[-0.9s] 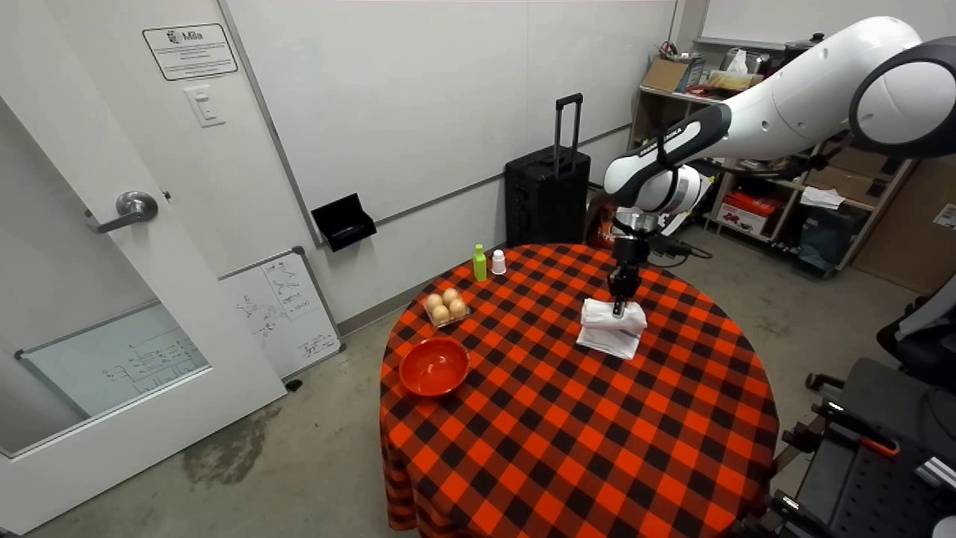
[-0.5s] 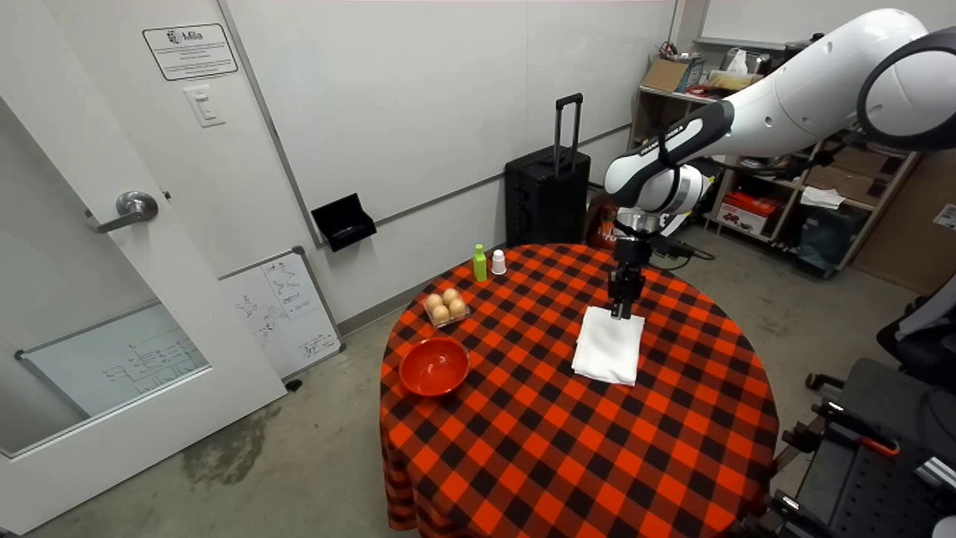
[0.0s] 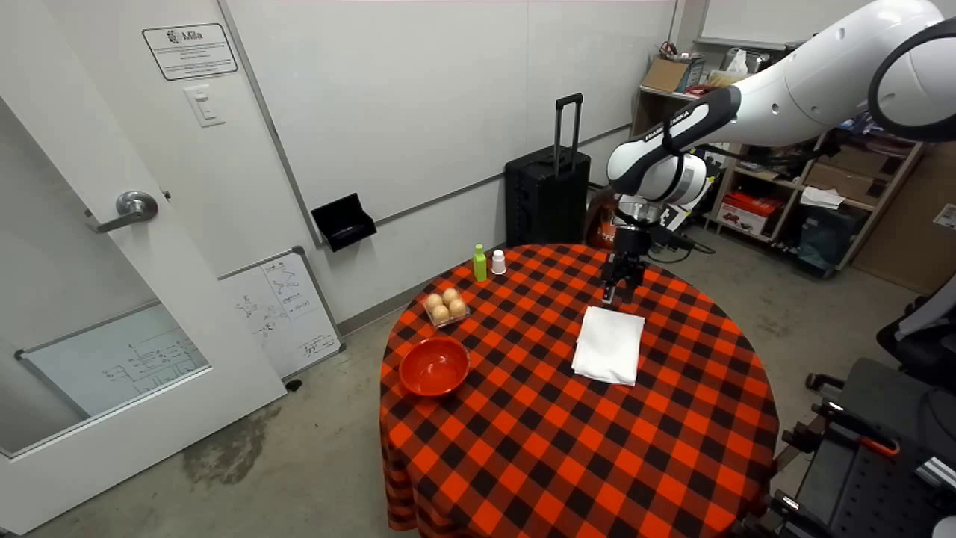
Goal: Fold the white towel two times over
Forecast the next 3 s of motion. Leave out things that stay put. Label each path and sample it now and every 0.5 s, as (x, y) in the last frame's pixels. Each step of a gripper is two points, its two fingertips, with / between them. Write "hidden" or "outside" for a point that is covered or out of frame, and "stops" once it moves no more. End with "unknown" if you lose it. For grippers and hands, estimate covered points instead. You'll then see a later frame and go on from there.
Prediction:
gripper: (628, 305)/(610, 305) (634, 292)/(618, 293) (646, 265)/(627, 268) (677, 257)/(655, 261) (701, 248)/(679, 256) (703, 251)/(684, 266) (705, 251)/(691, 273)

